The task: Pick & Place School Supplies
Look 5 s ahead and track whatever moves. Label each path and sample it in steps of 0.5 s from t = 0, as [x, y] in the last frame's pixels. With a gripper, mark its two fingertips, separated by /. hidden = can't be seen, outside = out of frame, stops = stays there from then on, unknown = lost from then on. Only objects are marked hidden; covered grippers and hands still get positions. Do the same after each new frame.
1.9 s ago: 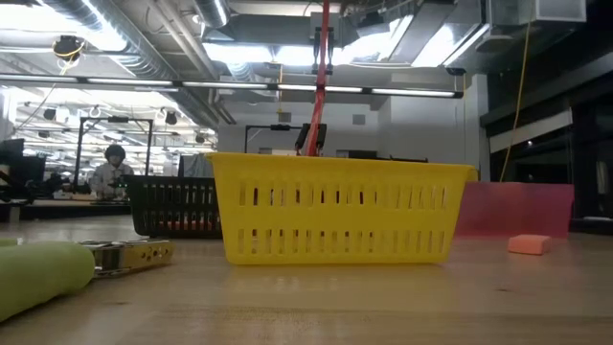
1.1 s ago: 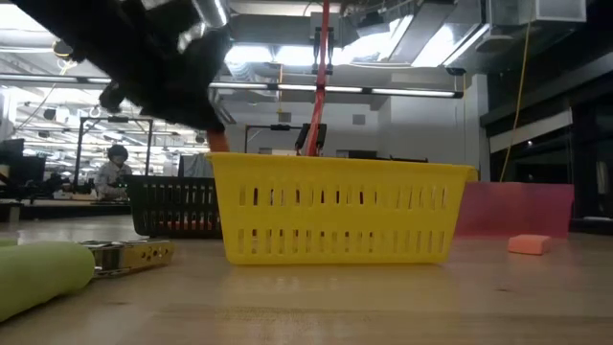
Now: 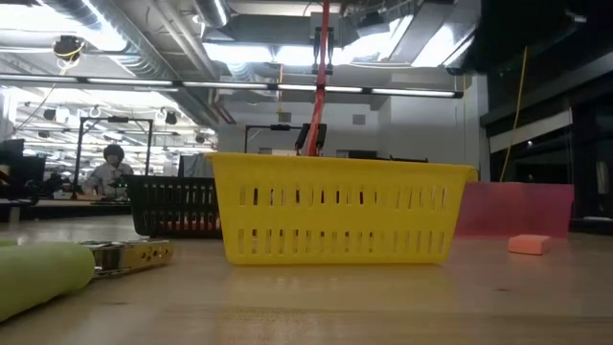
orange eraser: [530, 244] [530, 244] [530, 244] [530, 244] [526, 240] [516, 153] hidden hidden hidden hidden hidden
robot's right gripper: [456, 56]/[470, 57] [571, 205]/[554, 188] [577, 212]/[534, 195] [556, 225]/[508, 212] [544, 243]/[503, 232] [515, 232]/[508, 230] outside outside outside stops

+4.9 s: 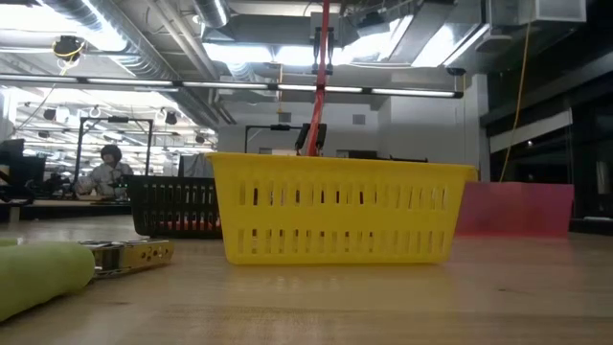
orange eraser: hidden hidden hidden [287, 96] [220, 148] [203, 183] [197, 215] [196, 221] stops
robot's left gripper: outside outside outside [285, 104]/[288, 104] [191, 178]/[192, 178] [195, 159]/[204, 166] outside outside outside outside outside
robot's right gripper: outside outside outside outside outside outside outside [431, 45]/[450, 52] [380, 115]/[398, 115] [419, 150]/[420, 143] [421, 142]/[417, 140]

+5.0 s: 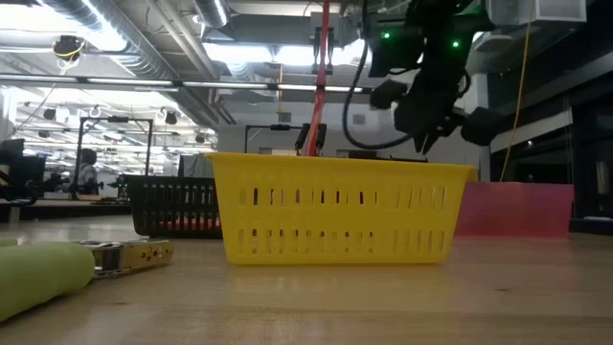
red hanger with black clips: [320, 94] [320, 94] [320, 94] [320, 94] [319, 94] [316, 94] [313, 94] [313, 94] [313, 94] [312, 94] [306, 95]
robot's right gripper: [421, 142]/[417, 140] [371, 147]/[366, 145] [376, 166]/[371, 164] [380, 186]/[375, 185] [360, 188]/[356, 186] [346, 193]/[342, 191] [360, 198]/[356, 196] [387, 199]/[383, 197] [370, 165]/[366, 163] [354, 166]/[351, 164] [344, 162]/[342, 161]

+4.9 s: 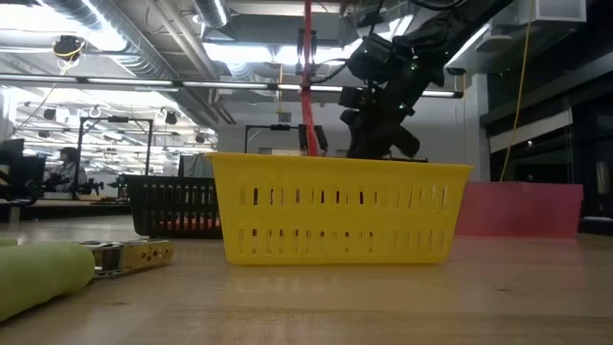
pink plastic bin: [506, 209] [506, 209] [506, 209] [506, 209] [506, 209] [506, 209] [504, 209] [493, 209] [488, 209] stops
robot's right gripper: [345, 163]/[343, 161] [344, 162]/[342, 161] [350, 164]/[350, 163] [333, 143]/[334, 143] [336, 146]/[339, 149] [335, 171]/[338, 173] [346, 184]/[355, 189] [338, 196]/[350, 202] [337, 211]/[349, 213] [341, 210]/[353, 212] [334, 199]/[345, 201]

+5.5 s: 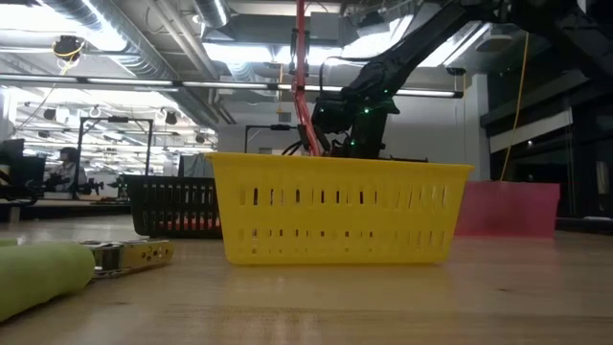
orange eraser: hidden hidden hidden hidden hidden [378, 156] [383, 129] [432, 99] [462, 20] hidden hidden
robot's right gripper: [338, 211]/[354, 212] [326, 204]/[343, 206] [335, 219]/[352, 219] [346, 220]/[352, 219] [364, 203]/[367, 202] [370, 169]/[373, 169] [373, 125]/[376, 125] [419, 94]/[422, 95] [441, 20]/[443, 25] outside outside

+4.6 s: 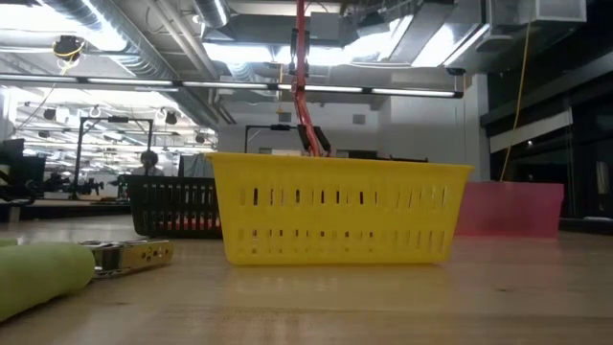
robot's left gripper: outside outside outside outside outside outside [245, 86]/[247, 84] [222, 132]/[224, 132] [206, 138]/[223, 137] [197, 64]/[204, 77] [176, 78]/[189, 81]
robot's right gripper: outside outside outside outside outside outside outside outside outside outside [424, 32]/[436, 44]

